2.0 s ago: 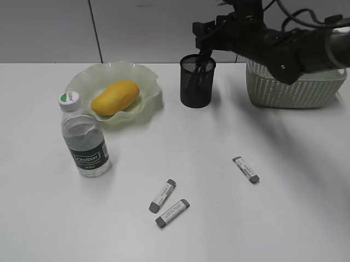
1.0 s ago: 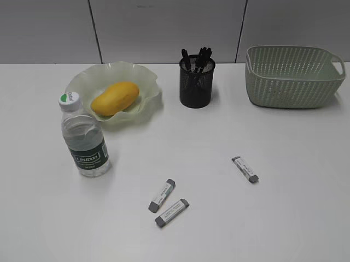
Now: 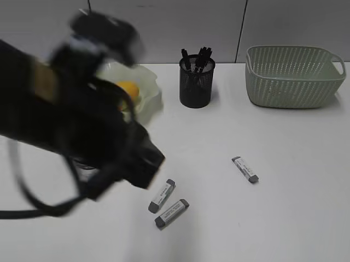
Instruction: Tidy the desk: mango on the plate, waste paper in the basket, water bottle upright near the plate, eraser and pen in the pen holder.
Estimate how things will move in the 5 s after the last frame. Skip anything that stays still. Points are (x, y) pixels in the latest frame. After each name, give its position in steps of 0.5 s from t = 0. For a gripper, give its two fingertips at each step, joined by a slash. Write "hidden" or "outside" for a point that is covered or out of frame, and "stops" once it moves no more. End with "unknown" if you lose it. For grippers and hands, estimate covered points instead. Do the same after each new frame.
grey and white eraser: (162, 196) (162, 196) (162, 196) (165, 190) (178, 147) (185, 51) (190, 64) (195, 76) (199, 87) stops
robot's left gripper: (142, 153)/(157, 165) (160, 172)/(181, 187) (154, 171)/(170, 180) (158, 181)/(173, 189) (195, 121)/(201, 124) (197, 14)/(203, 14) (193, 34)/(208, 37) (147, 28)/(159, 32) outside outside outside

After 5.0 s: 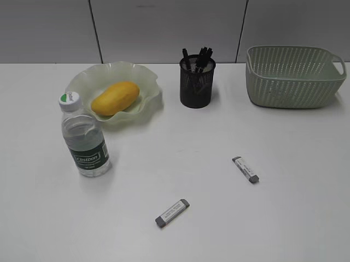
grey and white eraser: (246, 170) (246, 170) (246, 170) (240, 148) (212, 57) (195, 64) hidden hidden hidden hidden hidden
robot's left gripper: outside outside outside outside outside outside outside outside outside (116, 117)/(121, 121) (169, 180)/(193, 202)
robot's right gripper: outside (338, 148)/outside (237, 156)/(253, 150) (235, 161)/(242, 159) outside (191, 41)/(201, 39) (228, 59)/(250, 51) outside outside stops

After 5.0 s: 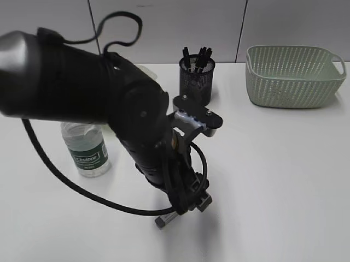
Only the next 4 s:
grey and white eraser: (172, 213) (172, 213) hidden (197, 61) (198, 66) hidden hidden hidden hidden
robot's left gripper: (169, 180)/(193, 202) (170, 204)/(182, 218) (219, 109)/(225, 113) (197, 17)/(203, 18) (201, 39)/(207, 40) (184, 28)/(201, 32) (128, 60)/(139, 65) outside outside

